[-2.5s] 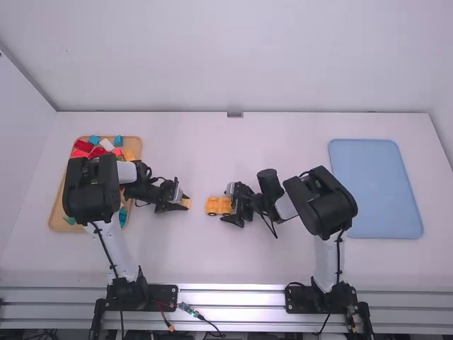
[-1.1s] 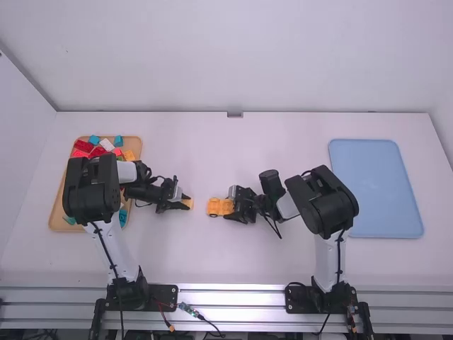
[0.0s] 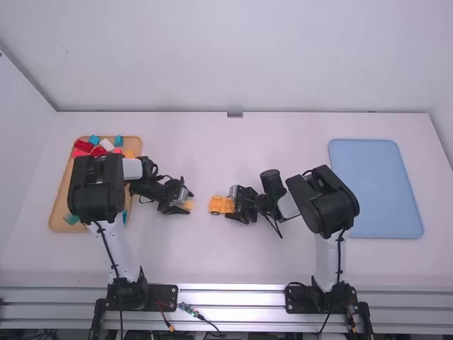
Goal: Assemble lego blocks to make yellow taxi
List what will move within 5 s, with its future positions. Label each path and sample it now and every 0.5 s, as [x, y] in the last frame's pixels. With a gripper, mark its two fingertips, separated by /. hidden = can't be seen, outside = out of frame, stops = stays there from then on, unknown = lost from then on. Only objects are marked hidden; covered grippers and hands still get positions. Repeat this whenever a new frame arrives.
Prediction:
pale yellow lego brick: [188, 205] [188, 203] [186, 203] [186, 201] [187, 200] [187, 197] [191, 193] [199, 191] [207, 189] [210, 196] [212, 198]
robot's left gripper: [194, 197]/[190, 213] [194, 196]/[192, 210] [192, 196]/[188, 216] [193, 194]/[190, 213] [193, 196]/[191, 207] [193, 199]/[192, 206] [194, 185]/[193, 192] [203, 190]/[201, 198] [213, 186]/[211, 194] [216, 196]/[216, 203] [217, 195]/[217, 202]

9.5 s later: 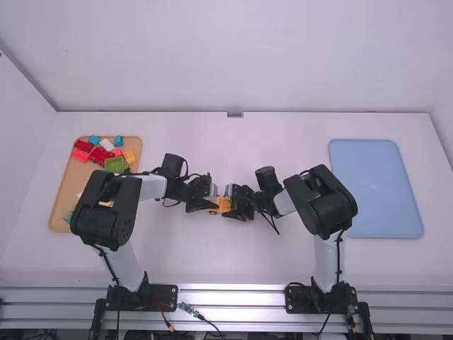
robot's left gripper: [219, 198]/[219, 205] [224, 202]/[224, 209] [220, 199]/[220, 206] [220, 196]/[220, 209] [219, 191]/[218, 217] [218, 196]/[218, 196] [218, 199]/[218, 199] [218, 199]/[218, 199] [218, 200]/[218, 200] stops

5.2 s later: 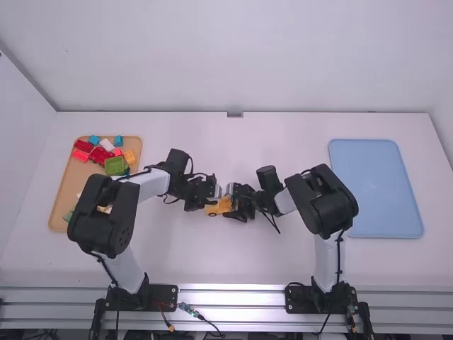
robot's left gripper: [216, 204]/[216, 204] [217, 204]/[217, 204] [216, 204]/[216, 204] [217, 202]/[216, 210] [216, 189]/[213, 213] [199, 172]/[199, 199] [193, 172]/[195, 197] [192, 165]/[196, 191] [172, 161]/[188, 177] [109, 161]/[138, 169] [90, 184]/[115, 195]
robot's right gripper: [224, 214]/[226, 195] [224, 215]/[226, 194] [224, 213]/[226, 196] [224, 211]/[226, 195] [224, 210]/[226, 195] [223, 215]/[226, 190] [222, 210]/[223, 195] [223, 214]/[225, 189] [234, 214]/[239, 190] [251, 191]/[262, 166] [262, 176]/[276, 151]

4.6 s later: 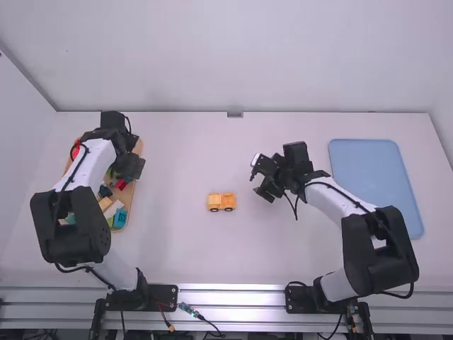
robot's left gripper: [106, 164]/[135, 173] [87, 185]/[111, 196] [99, 193]/[114, 203] [100, 193]/[112, 202] [100, 196]/[111, 204] [102, 199]/[113, 207] [100, 199]/[111, 206] [101, 198]/[110, 205] [101, 200]/[110, 206] stops
robot's right gripper: [254, 189]/[266, 164] [262, 175]/[276, 151] stops

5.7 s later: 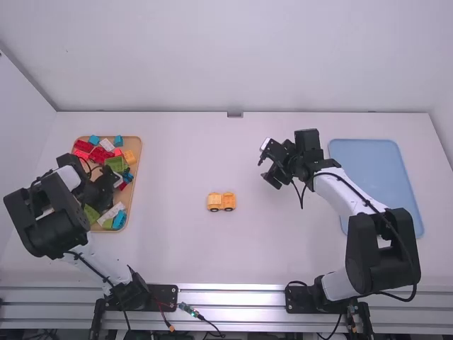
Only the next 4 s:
yellow lego brick: hidden hidden hidden [189, 169] [226, 174] hidden hidden hidden hidden
robot's left gripper: [105, 202]/[111, 206] [101, 195]/[107, 198] [115, 167]/[122, 170] [193, 161]/[196, 167] [236, 180]/[237, 187] [255, 191]/[255, 198] [263, 198]/[263, 205] [260, 198]/[260, 206] [257, 191]/[256, 216]
robot's right gripper: [262, 174]/[276, 150] [262, 174]/[276, 150] [262, 173]/[276, 149] [268, 167]/[286, 146] [296, 164]/[321, 152] [311, 176]/[335, 159] [311, 182]/[335, 162] stops

